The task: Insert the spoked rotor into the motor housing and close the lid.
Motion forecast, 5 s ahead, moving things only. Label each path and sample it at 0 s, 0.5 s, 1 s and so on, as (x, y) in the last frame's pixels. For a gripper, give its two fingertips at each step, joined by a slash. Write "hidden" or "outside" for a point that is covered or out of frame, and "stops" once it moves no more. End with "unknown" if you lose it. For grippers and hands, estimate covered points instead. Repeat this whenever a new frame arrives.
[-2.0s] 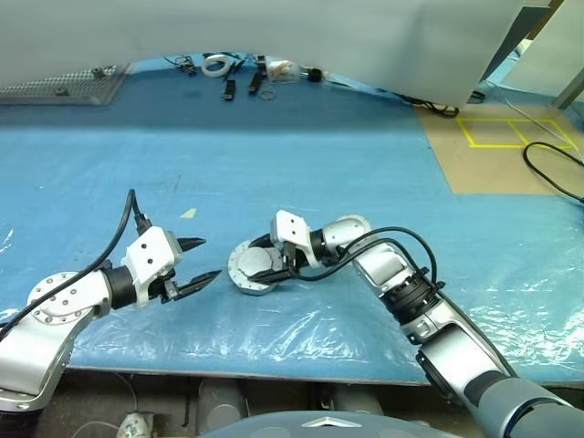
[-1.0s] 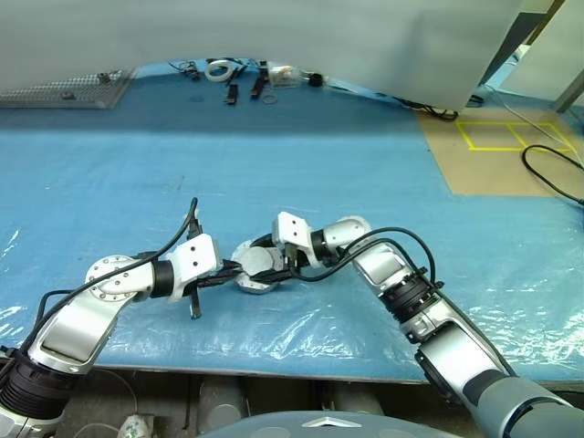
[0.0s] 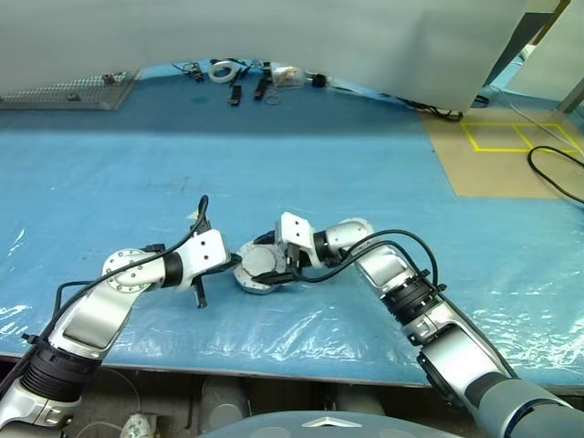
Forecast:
round silver lid: (260, 264) (269, 263) (271, 263) (271, 264) (271, 264) (270, 263) (267, 262) (266, 262) (261, 263) (257, 258) (261, 222)
silver motor housing: (261, 269) (269, 269) (271, 269) (271, 269) (271, 269) (270, 269) (267, 267) (266, 266) (262, 266) (258, 261) (262, 226)
left gripper: (242, 260)/(240, 257) (251, 261)/(249, 258) (252, 260)/(250, 257) (253, 261)/(251, 258) (253, 261)/(252, 258) (253, 262)/(251, 258) (249, 260)/(247, 260) (247, 258)/(245, 259) (242, 227)/(239, 228) (232, 183)/(229, 184) (213, 169)/(210, 176)
right gripper: (252, 278)/(253, 242) (268, 272)/(271, 235) (285, 242)/(292, 216) (298, 244)/(306, 232) (288, 260)/(296, 257) (275, 269)/(283, 271) (275, 261)/(281, 265) (278, 258)/(282, 262) (276, 257)/(280, 261) (273, 252)/(277, 256) (278, 219)/(282, 224)

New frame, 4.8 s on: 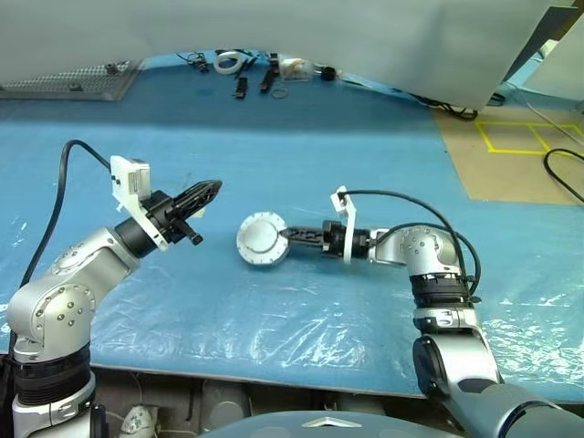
round silver lid: (263, 237) (258, 200) (258, 181) (247, 169) (248, 163) (247, 166) (248, 167) (252, 167) (252, 165) (227, 158) (161, 153)
silver motor housing: (264, 241) (259, 203) (259, 184) (248, 174) (249, 168) (247, 171) (249, 172) (252, 171) (253, 168) (228, 161) (162, 156)
left gripper: (222, 181)/(219, 185) (201, 152)/(197, 163) (203, 157)/(201, 168) (213, 163)/(210, 176) (232, 159)/(229, 173) (247, 151)/(242, 165) (254, 152)/(250, 165) (258, 152)/(254, 164) (259, 150)/(255, 161) (232, 143)/(229, 155) (164, 139)/(165, 151)
right gripper: (279, 233)/(283, 237) (276, 198)/(281, 204) (276, 180)/(281, 187) (270, 169)/(275, 180) (271, 164)/(276, 175) (269, 165)/(275, 177) (272, 166)/(277, 178) (275, 163)/(278, 175) (278, 157)/(278, 171) stops

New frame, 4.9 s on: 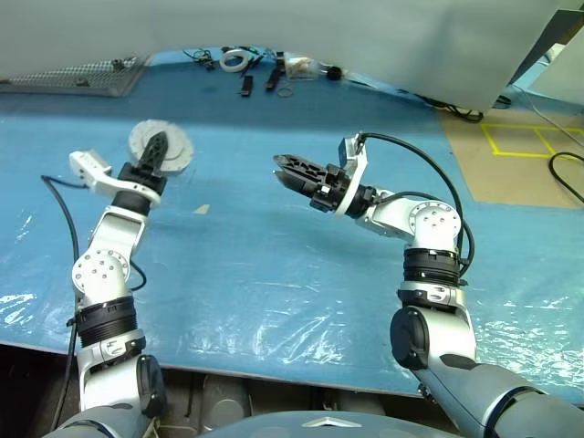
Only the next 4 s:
round silver lid: (162, 146) (158, 179) (149, 186) (140, 192) (132, 196) stops
silver motor housing: (162, 150) (159, 183) (150, 191) (142, 197) (134, 201) stops
left gripper: (164, 131)/(165, 143) (164, 168)/(164, 181) (156, 176)/(152, 187) (146, 179)/(121, 188) (141, 181)/(110, 177) (192, 204)/(168, 182) (258, 251)/(244, 216) (261, 245)/(246, 212) (257, 242)/(242, 209)
right gripper: (274, 157)/(274, 172) (271, 154)/(272, 168) (295, 151)/(298, 164) (296, 159)/(300, 169) (290, 176)/(295, 180) (287, 196)/(294, 189) (292, 210)/(300, 195) (296, 210)/(306, 195) (300, 215)/(310, 198)

